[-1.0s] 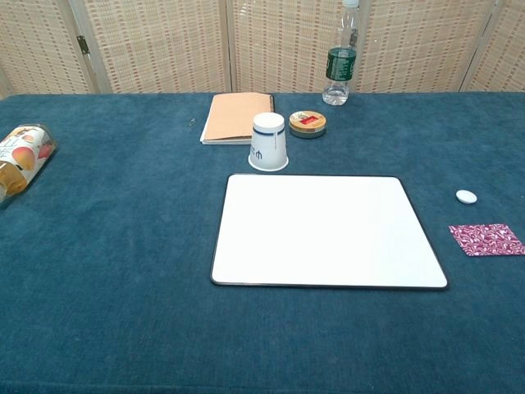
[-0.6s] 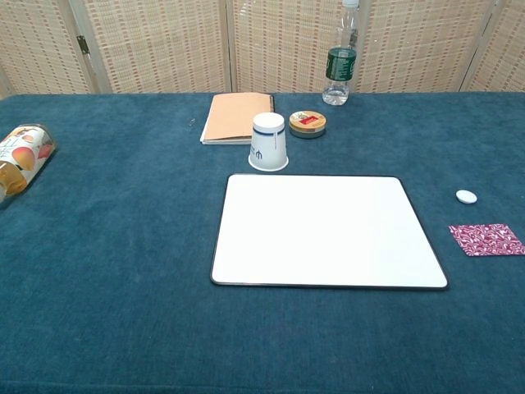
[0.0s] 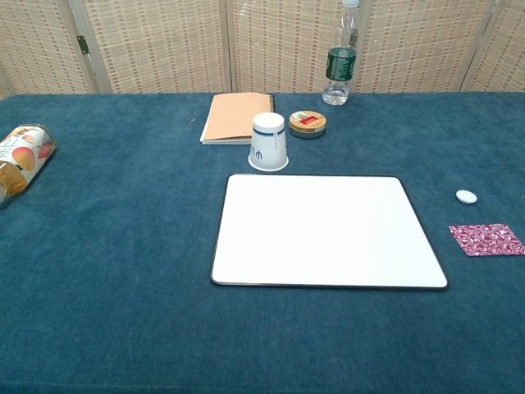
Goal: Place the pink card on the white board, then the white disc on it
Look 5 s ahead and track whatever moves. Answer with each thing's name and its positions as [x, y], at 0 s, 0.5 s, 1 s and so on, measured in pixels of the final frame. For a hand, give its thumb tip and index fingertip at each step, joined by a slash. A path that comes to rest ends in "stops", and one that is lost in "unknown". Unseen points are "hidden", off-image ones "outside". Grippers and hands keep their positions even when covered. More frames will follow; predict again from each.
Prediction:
pink patterned card: [487, 240] [487, 240] [487, 240] [487, 240] [487, 240] [487, 240] [487, 240] [488, 241] [456, 208] [392, 202] [367, 215]
robot hand: outside outside [523, 234]/[505, 186] [523, 244]/[494, 195] [518, 255]/[479, 206] [507, 258]/[468, 212] [500, 259]/[469, 222] [497, 259]/[472, 227] [470, 223]/[449, 195] [404, 216]/[387, 190] [383, 222]/[349, 169]

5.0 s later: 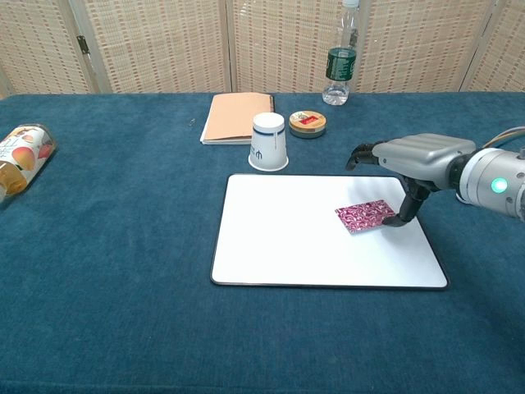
white disc: [466, 196] [466, 196] [466, 196] [466, 196] [466, 196] [466, 196] [467, 198] [445, 193] [402, 196] [376, 208] [373, 210]
robot hand: [383, 222]/[349, 169] [427, 209]/[390, 147] [495, 190]/[470, 157] [481, 209]/[461, 181] [477, 206]/[462, 185] [472, 206]/[459, 187] [467, 208]/[460, 193] [444, 203]/[438, 188] [403, 207]/[395, 189] [376, 218]/[368, 201] [379, 216]/[363, 189]

